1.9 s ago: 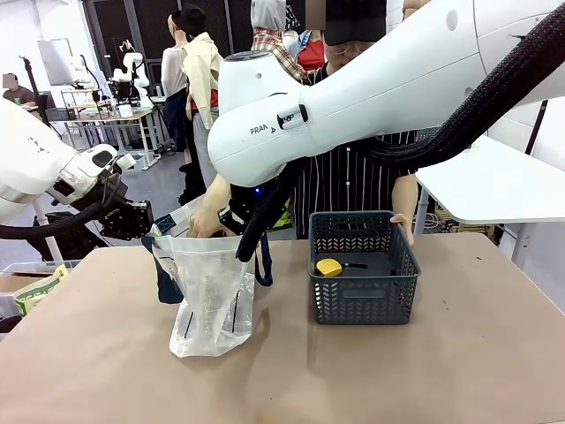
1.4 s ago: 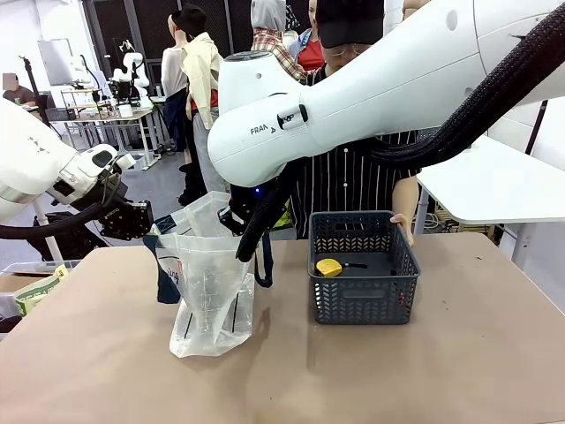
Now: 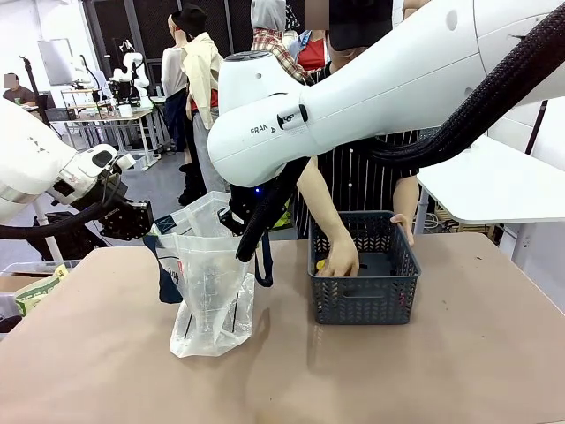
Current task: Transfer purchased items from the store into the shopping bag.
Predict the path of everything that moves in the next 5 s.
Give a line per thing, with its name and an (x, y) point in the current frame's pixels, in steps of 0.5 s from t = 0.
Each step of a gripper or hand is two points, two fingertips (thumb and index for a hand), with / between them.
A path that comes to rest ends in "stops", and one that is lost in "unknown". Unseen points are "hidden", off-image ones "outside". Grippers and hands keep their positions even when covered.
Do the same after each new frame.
dark gray plastic basket: (363, 269) (363, 269) (363, 269) (363, 269) (363, 269) (363, 269) (363, 269) (363, 269) (366, 265) (378, 252) (423, 206)
yellow tape measure: (329, 268) (332, 267) (336, 267) (337, 265) (340, 261) (310, 266) (260, 278) (209, 291) hidden hidden hidden
small red and white tube: (401, 297) (401, 297) (396, 295) (380, 282) (360, 256) (318, 265) (262, 298) (206, 330) hidden hidden hidden
hand on the left: (322, 274)/(334, 288) (337, 274)/(351, 286) (363, 277)/(380, 286) (361, 274)/(378, 283) (343, 260)/(357, 268) (304, 247)/(310, 255) (252, 235)/(247, 244) (200, 223)/(183, 232) (269, 215)/(257, 239) (331, 204)/(326, 235) (371, 178)/(379, 193)
hand on the right: (390, 220)/(411, 245) (390, 220)/(411, 245) (390, 220)/(411, 245) (390, 220)/(411, 245) (390, 220)/(411, 245) (390, 220)/(412, 245) (390, 220)/(412, 245) (390, 220)/(412, 245) (390, 216)/(411, 238) (393, 205)/(411, 220) (403, 171)/(417, 170)
robot's left gripper: (158, 243)/(158, 243) (158, 243)/(158, 243) (158, 243)/(158, 243) (158, 243)/(158, 243) (158, 243)/(158, 243) (158, 243)/(158, 243) (158, 243)/(158, 243) (158, 243)/(158, 243) (163, 241)/(163, 241) (181, 231)/(179, 233) (188, 225)/(177, 240)
robot's right gripper: (253, 246)/(252, 246) (253, 246)/(252, 246) (253, 246)/(252, 246) (253, 246)/(252, 246) (253, 246)/(252, 246) (253, 246)/(252, 246) (253, 246)/(252, 246) (253, 246)/(252, 246) (250, 245)/(249, 245) (227, 242)/(226, 243) (222, 241)/(221, 241)

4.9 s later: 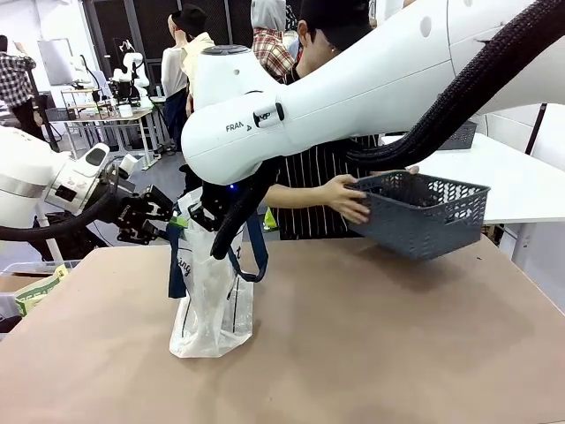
dark gray plastic basket: (418, 213) (445, 180) (453, 155) (483, 160) (496, 167) stops
hand on the left: (358, 180)/(366, 195) (424, 170)/(427, 183) (443, 147)/(446, 158) (459, 146)/(486, 153) (481, 156)/(506, 160) (481, 160)/(502, 166) stops
hand on the right: (403, 171)/(417, 170) outside outside (441, 141)/(456, 145) (459, 141)/(462, 154) (460, 146)/(463, 157) (460, 146)/(463, 157) (460, 146)/(463, 157) (460, 146)/(463, 157) outside outside
robot's left gripper: (187, 228)/(177, 241) (192, 208)/(177, 234) (195, 204)/(180, 229) (198, 203)/(183, 228) (201, 202)/(186, 227) (207, 212)/(191, 236) (208, 223)/(197, 237) (202, 230)/(201, 232) stops
robot's right gripper: (223, 241)/(222, 241) (213, 242)/(212, 242) (197, 246)/(196, 247) (195, 247)/(194, 247) (190, 251)/(189, 251) (187, 251)/(186, 251) (189, 250)/(188, 250) (190, 250)/(189, 250) (192, 247)/(188, 248) (206, 232)/(178, 240) (261, 189)/(216, 194)

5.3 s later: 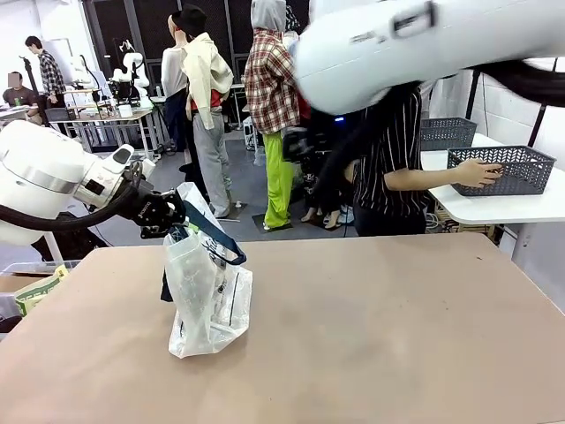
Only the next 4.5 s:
translucent white shopping bag with blue handles: (205, 278) (205, 278) (205, 278) (170, 271) (135, 265) (76, 272) (56, 292) (56, 285) stops
hand on the left: (482, 160)/(501, 165) (481, 162)/(500, 168) (480, 164)/(498, 174) stops
hand on the right: outside (433, 117)/(433, 129) (441, 127)/(440, 143) (439, 134)/(439, 149) (437, 142)/(438, 155) outside outside outside outside outside
robot's left gripper: (197, 233)/(197, 234) (197, 234)/(197, 235) (197, 233)/(197, 234) (172, 219)/(172, 219) (118, 201)/(118, 201) (53, 212)/(52, 213) (39, 222)/(31, 225) (48, 163)/(18, 173) (151, 156)/(110, 164) (203, 213)/(167, 217)
robot's right gripper: (354, 174)/(308, 176) (488, 195)/(434, 184) (499, 202)/(445, 190) stops

